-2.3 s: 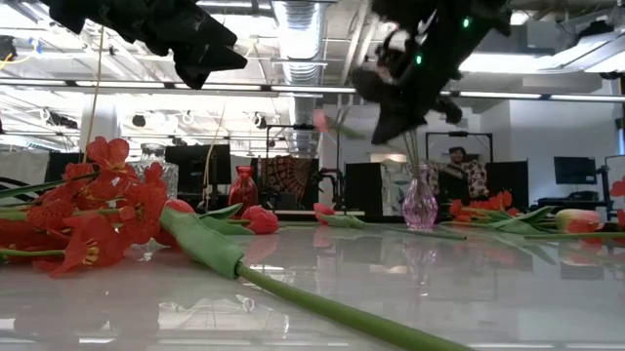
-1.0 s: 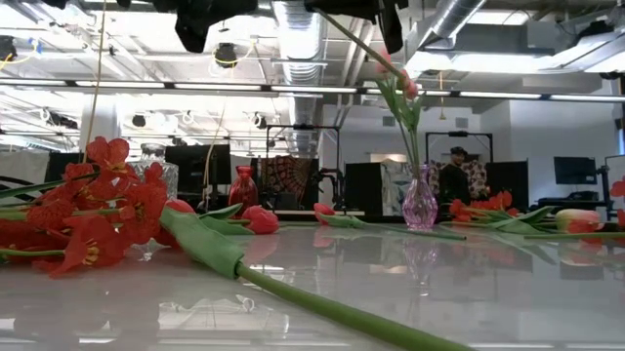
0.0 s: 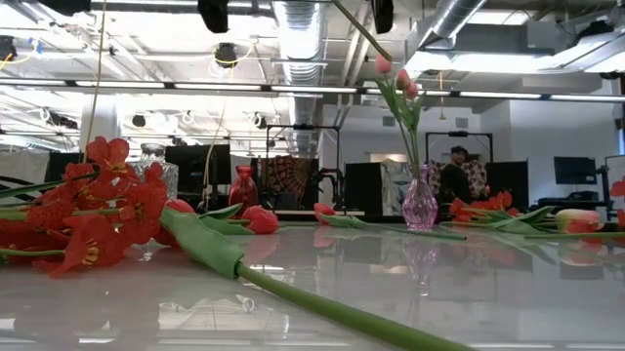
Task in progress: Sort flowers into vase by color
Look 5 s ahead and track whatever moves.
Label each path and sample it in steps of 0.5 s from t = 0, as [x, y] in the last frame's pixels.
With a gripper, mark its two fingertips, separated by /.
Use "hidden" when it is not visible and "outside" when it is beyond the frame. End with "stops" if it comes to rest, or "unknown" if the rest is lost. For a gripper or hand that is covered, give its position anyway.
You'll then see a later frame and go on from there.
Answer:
pink tulip: [344, 12] [344, 12] [342, 14] [342, 16] [342, 18] [340, 19] [320, 29] [310, 44] [303, 51] [300, 52] [331, 52]
robot's left gripper: outside outside outside outside outside outside outside outside outside outside [287, 2]/outside
robot's right gripper: outside outside outside outside outside outside outside outside/[300, 15] outside/[288, 33] [283, 25]/[284, 30] [295, 5]/[295, 6]

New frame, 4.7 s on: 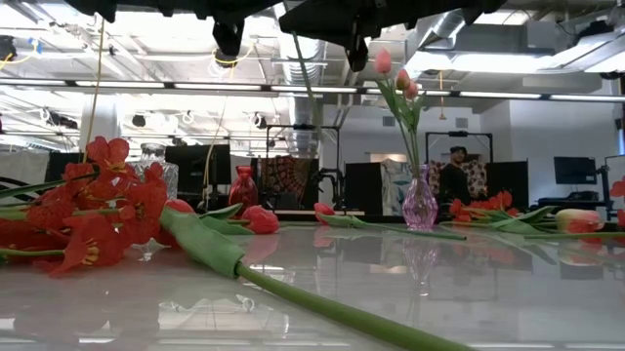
pink tulip: [299, 53] [352, 52] [405, 54] [419, 74] [421, 84] [414, 97] [411, 106] [411, 112] [411, 120] [410, 132] [409, 134]
robot's left gripper: outside [279, 6]/outside [255, 16]/outside [259, 25]/outside [259, 26]/[258, 0] [259, 28]/[257, 2] [258, 28]/[257, 3] [258, 28]/[257, 2] [259, 27]/outside [259, 27]/outside [257, 31]/[256, 5]
robot's right gripper: [283, 25]/[284, 27] [316, 14]/[317, 16] [403, 50]/[404, 51] [418, 77]/[419, 78] [416, 91]/[417, 92] [409, 105]/[411, 105] [410, 114]/[411, 115] [410, 117]/[413, 118] [410, 117]/[412, 118] [404, 116]/[415, 117] [407, 114]/[422, 114]

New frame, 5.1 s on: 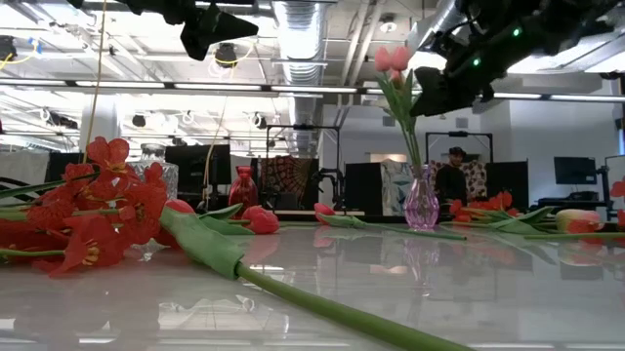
pink and yellow tulip: [234, 223] [234, 223] [234, 223] [234, 223] [234, 223] [234, 223] [234, 223] [234, 223] [234, 223] [222, 189] [211, 147]
robot's left gripper: [257, 30]/[255, 3] [250, 44]/[245, 17] [229, 98]/[229, 82] [216, 133]/[220, 126] [230, 176]/[226, 177] [248, 200]/[238, 204] [261, 194]/[251, 198] [259, 222]/[249, 227] [248, 227]/[244, 228] [252, 196]/[252, 196] [256, 119]/[256, 119]
robot's right gripper: [410, 114]/[424, 114] [404, 87]/[413, 93] [413, 55]/[416, 69] [409, 65]/[413, 77] [403, 96]/[406, 102] [413, 85]/[413, 94] [412, 87]/[413, 95] [409, 89]/[411, 96] [409, 88]/[411, 96] [408, 87]/[411, 96] [400, 75]/[404, 86]

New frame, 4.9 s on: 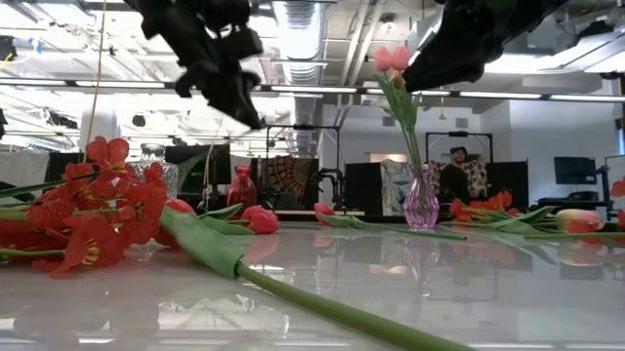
pink and yellow tulip: [210, 154] [215, 119] [221, 84] [220, 58] [221, 54] [227, 56] [239, 56] [278, 44] [308, 34] [306, 29] [306, 28]
robot's left gripper: [258, 130]/[258, 130] [246, 98]/[246, 98] outside outside outside outside outside outside outside [266, 22]/outside [296, 38]/outside
robot's right gripper: [403, 79]/[406, 90] [386, 61]/[392, 77] [335, 65]/[344, 79] outside outside outside outside [289, 2]/[289, 1] [297, 29]/[296, 27] stops

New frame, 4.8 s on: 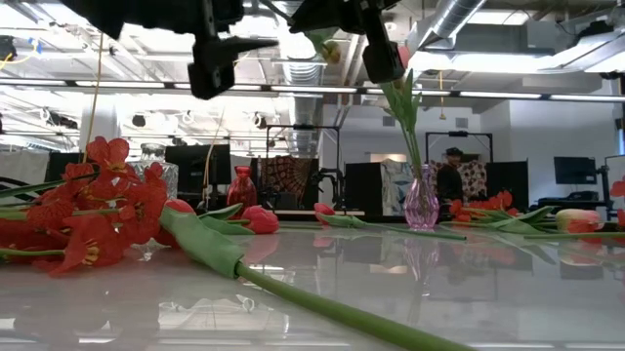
pink and yellow tulip: [306, 28] [306, 28] [299, 23] [282, 14] [264, 27] [270, 32] [289, 34] [305, 35] [310, 35] [333, 36] [387, 37]
robot's left gripper: [277, 43]/outside [298, 33]/outside [292, 12]/[292, 12] [294, 9]/[294, 9] [279, 17]/[279, 17] outside [303, 5]/[303, 5] [314, 7]/[314, 7] [320, 6]/[320, 6] [319, 18]/[318, 13] [268, 28]/[266, 17]
robot's right gripper: [295, 29]/[294, 26] [295, 29]/[294, 26] [295, 26]/[294, 22] [292, 33]/[287, 6] [341, 17]/[344, 10] outside outside outside outside outside outside

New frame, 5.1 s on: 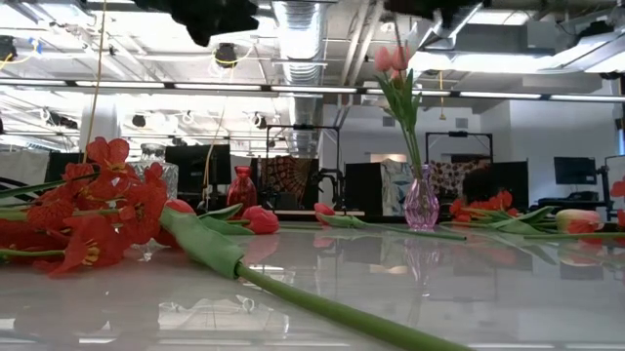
pink and yellow tulip: [398, 37] [424, 64] [432, 76] [430, 85] [422, 98] [418, 115] [414, 121] [411, 123] [409, 125] [407, 127] [402, 130]
robot's left gripper: [258, 25]/[256, 14] [250, 28]/[248, 16] [250, 29]/[248, 17] [250, 28]/[248, 16] [249, 29]/[248, 17] [249, 31]/[247, 19] [247, 36]/[245, 24] stops
robot's right gripper: [384, 5]/[384, 6] [416, 58]/[417, 59] [425, 78]/[426, 79] [422, 85]/[423, 86] [416, 94]/[417, 95] [413, 115]/[414, 116] [409, 121]/[410, 122] [408, 124]/[409, 125] [405, 125]/[407, 126] [404, 125]/[408, 126] [401, 130]/[413, 131]

